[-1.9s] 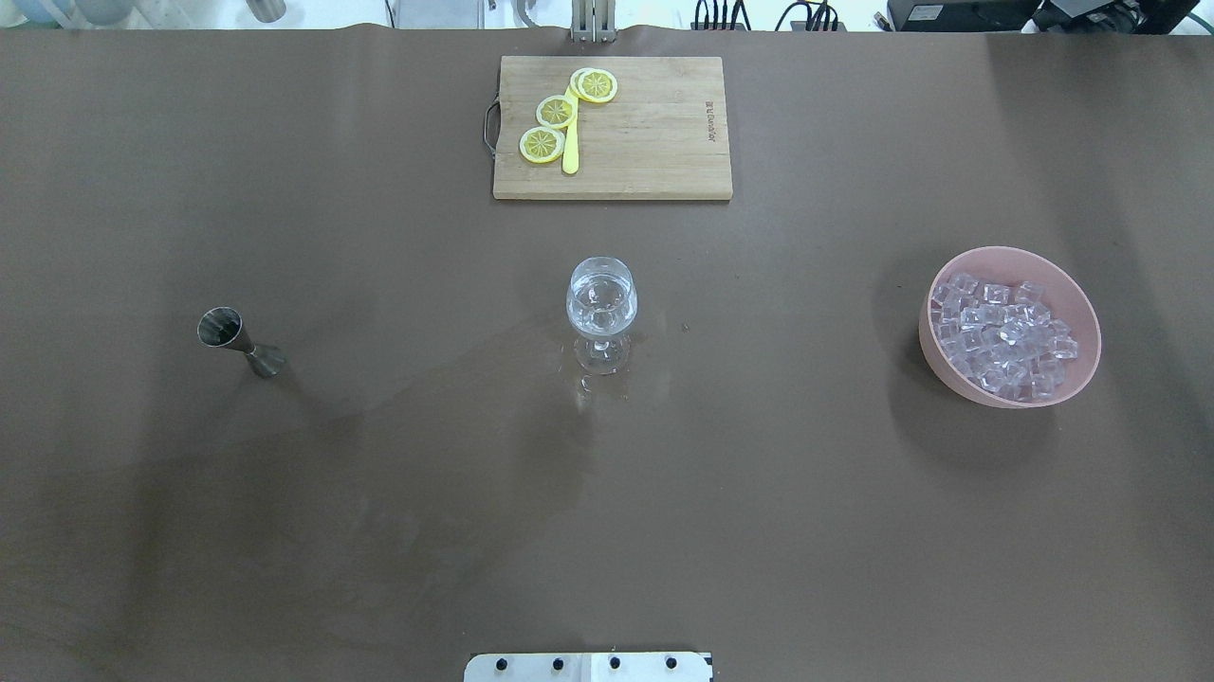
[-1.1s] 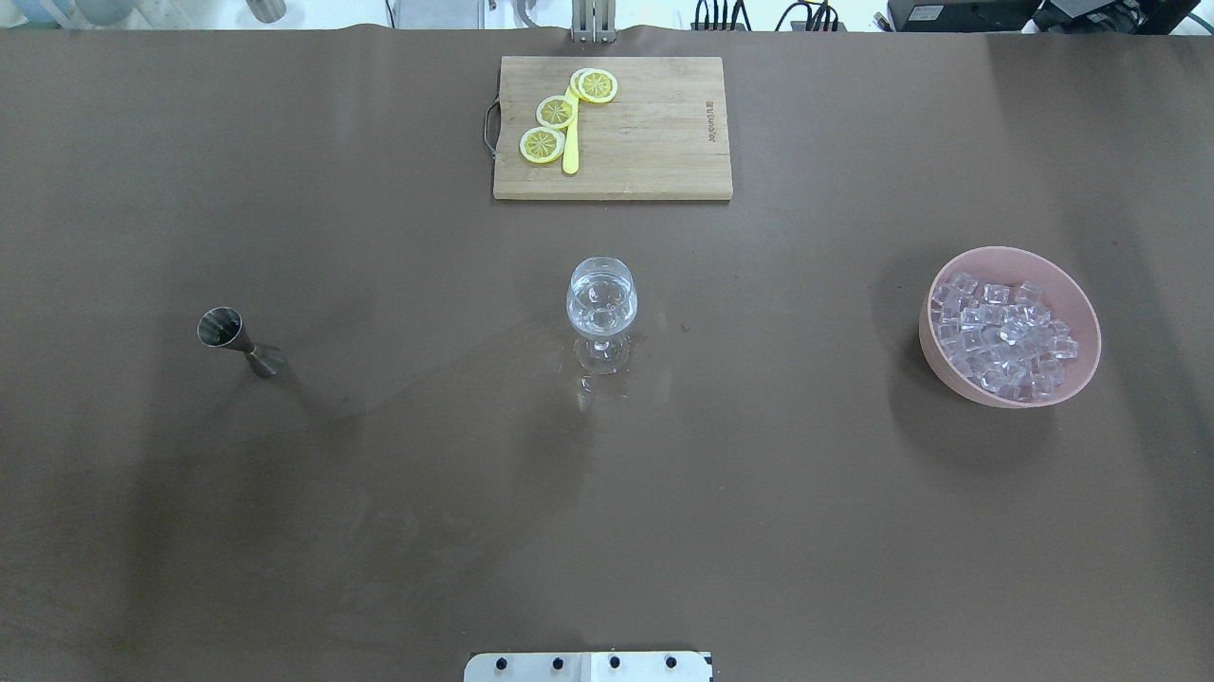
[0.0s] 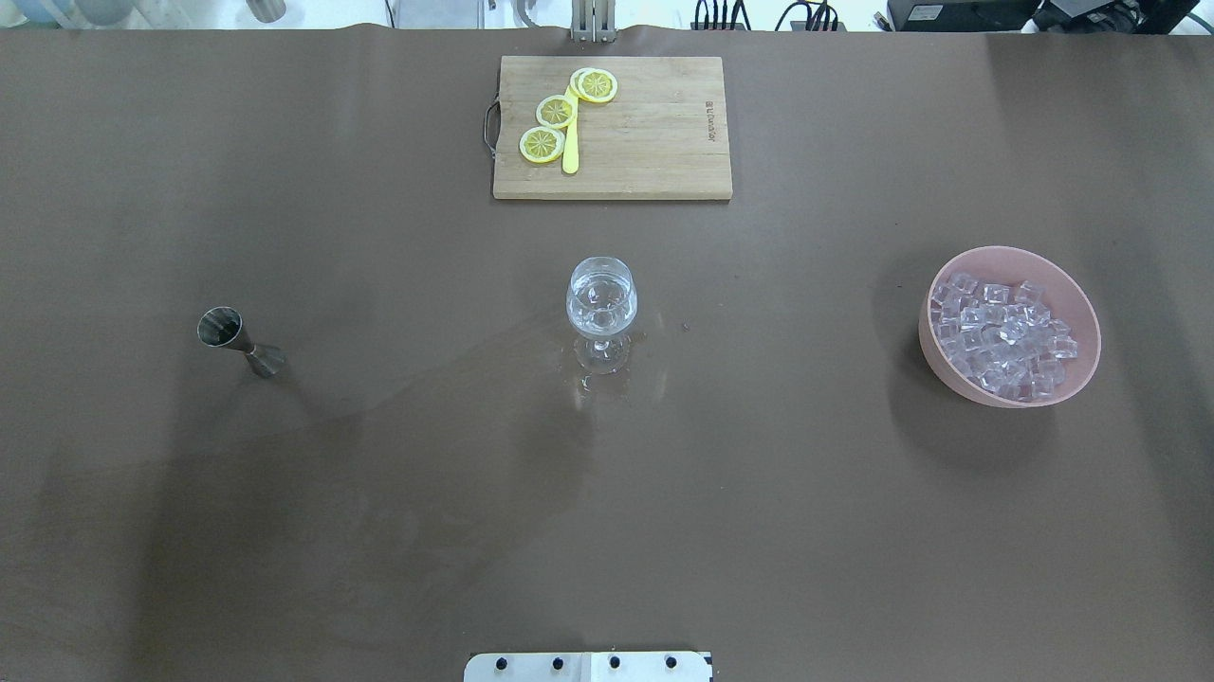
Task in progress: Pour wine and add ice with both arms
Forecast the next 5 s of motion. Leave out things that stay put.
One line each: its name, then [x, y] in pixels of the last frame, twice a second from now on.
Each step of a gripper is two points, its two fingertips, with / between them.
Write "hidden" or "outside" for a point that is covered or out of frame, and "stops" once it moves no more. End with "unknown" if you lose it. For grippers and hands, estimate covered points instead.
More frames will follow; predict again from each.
robot's left gripper: outside outside outside outside/[1, 288] [57, 281]/[101, 318] [106, 309]/[149, 350] [122, 301]/[167, 351] [181, 318]/[225, 368] [211, 320]/[253, 369] [237, 314]/[277, 361] [263, 327]/[277, 343]

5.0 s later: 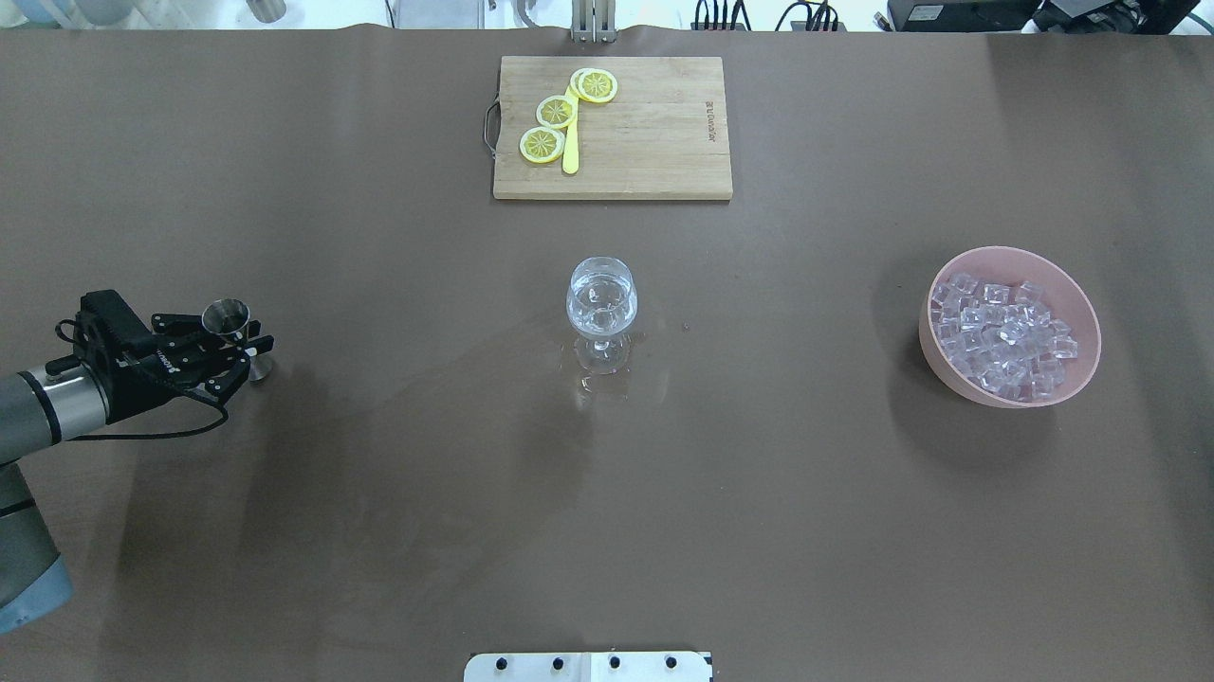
steel jigger: [239, 335] [256, 340] [355, 283] [451, 232] [495, 199] [500, 190] [521, 196] [534, 192] [540, 195] [551, 206] [561, 223]
robot's left gripper: [263, 326]/[278, 344] [285, 339]/[294, 350] [378, 284]/[387, 296] [483, 227]/[493, 241] [517, 197]/[527, 212] [513, 179]/[522, 197] [539, 185]/[547, 203] [553, 174]/[557, 194] [554, 174]/[555, 193] [558, 180]/[557, 199] [572, 199]/[569, 216]

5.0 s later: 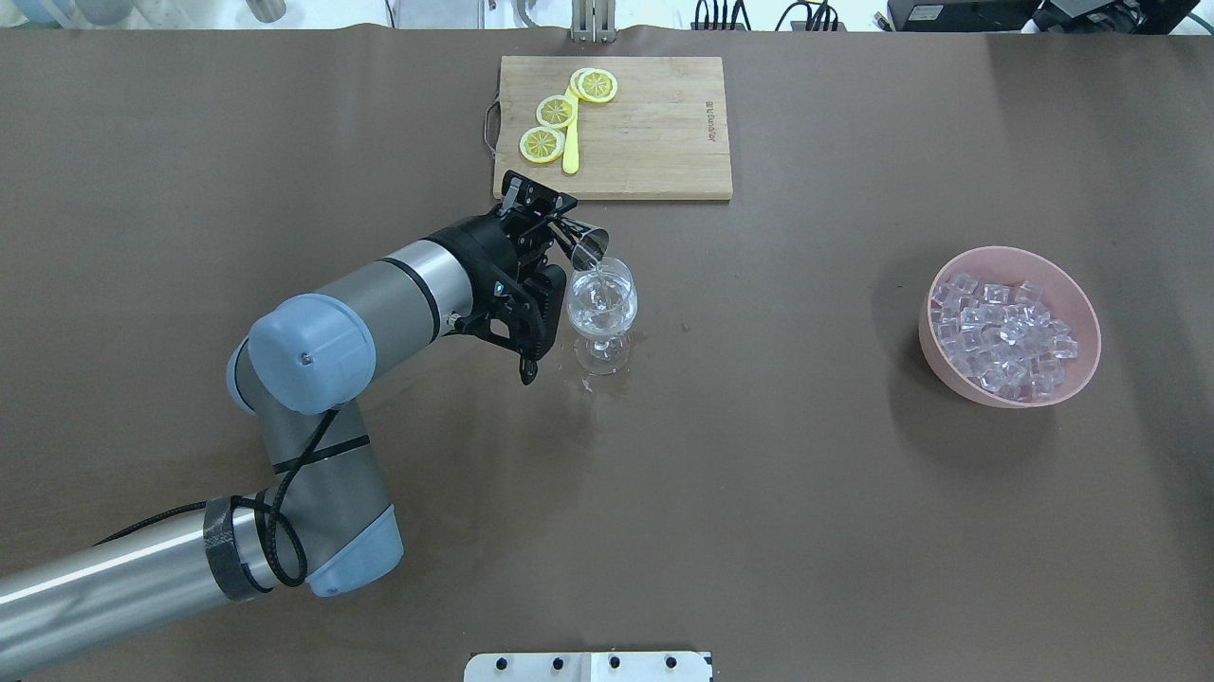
steel jigger: [561, 224] [556, 218] [556, 206] [554, 192] [443, 145] [318, 113] [222, 135] [171, 161] [182, 176] [194, 192] [191, 204]
robot's left gripper: [572, 199]/[569, 216] [571, 194]/[566, 210] [572, 177]/[565, 192] [568, 164]/[564, 181] [468, 126]/[475, 145] [320, 102]/[334, 115] [222, 145]/[237, 151] [184, 153]/[199, 157] [201, 175]/[216, 178] [206, 185]/[222, 188] [191, 191]/[246, 205]

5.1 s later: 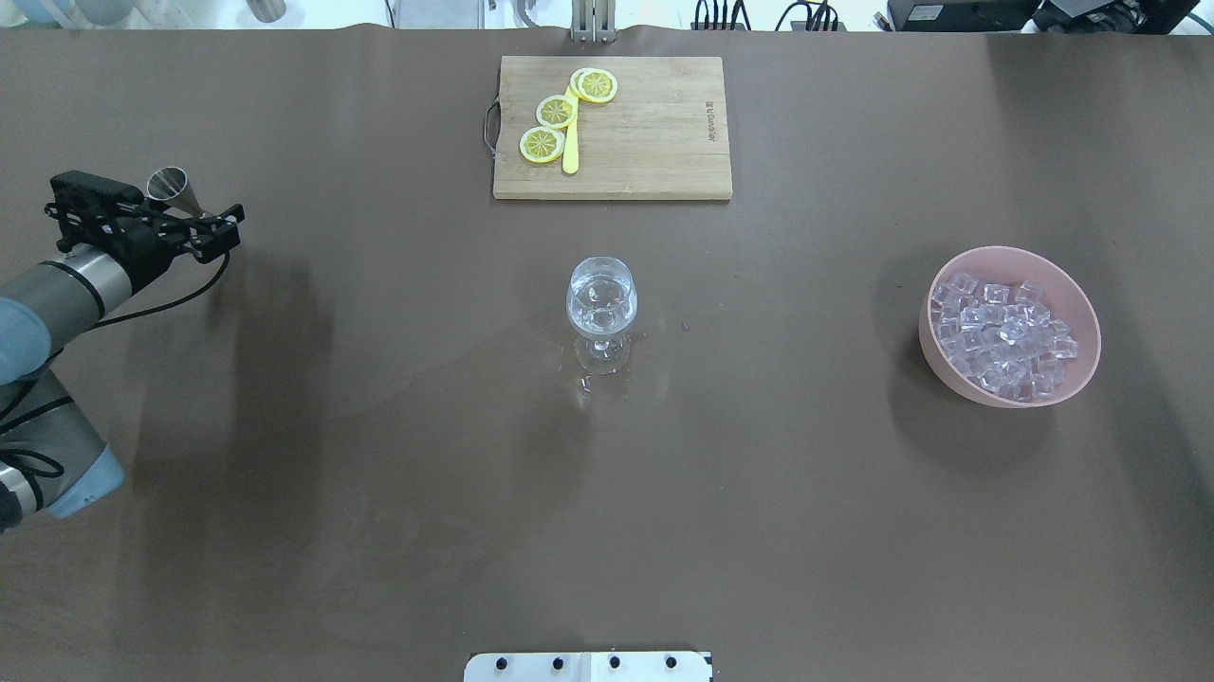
clear ice cube: [1011, 333] [1011, 333] [1011, 333] [1011, 333] [1011, 333] [1011, 333] [1008, 336] [972, 311] [882, 239] [709, 229] [608, 259]
robot's left gripper: [185, 194]/[244, 210] [136, 224]/[197, 241] [67, 215]/[122, 221] outside/[29, 133] outside/[29, 117] stops
robot's right gripper: outside outside outside [1172, 211]/outside [1046, 267]/[1111, 255] [989, 332]/[1052, 317] [1006, 342]/[1032, 335] [1011, 330]/[1027, 326] [920, 244]/[938, 241] [683, 228]/[704, 229] [596, 246]/[617, 248]

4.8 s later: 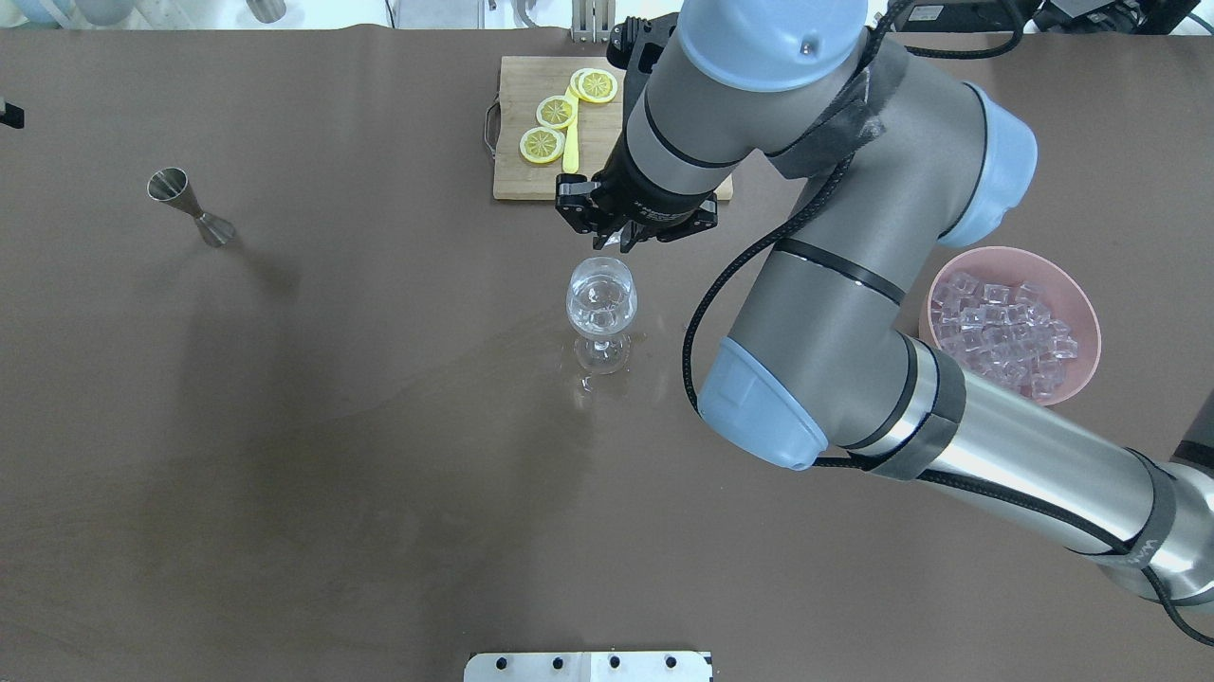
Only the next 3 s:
clear ice cube: [611, 241] [602, 295] stops
robot's left gripper: outside/[24, 122] outside/[25, 118] outside/[25, 116] outside/[9, 114] outside outside outside
robot's right gripper: [605, 240]/[626, 242] [592, 251]/[638, 256] [702, 198]/[789, 208] [1008, 155]/[1087, 140] [1203, 154]/outside outside outside

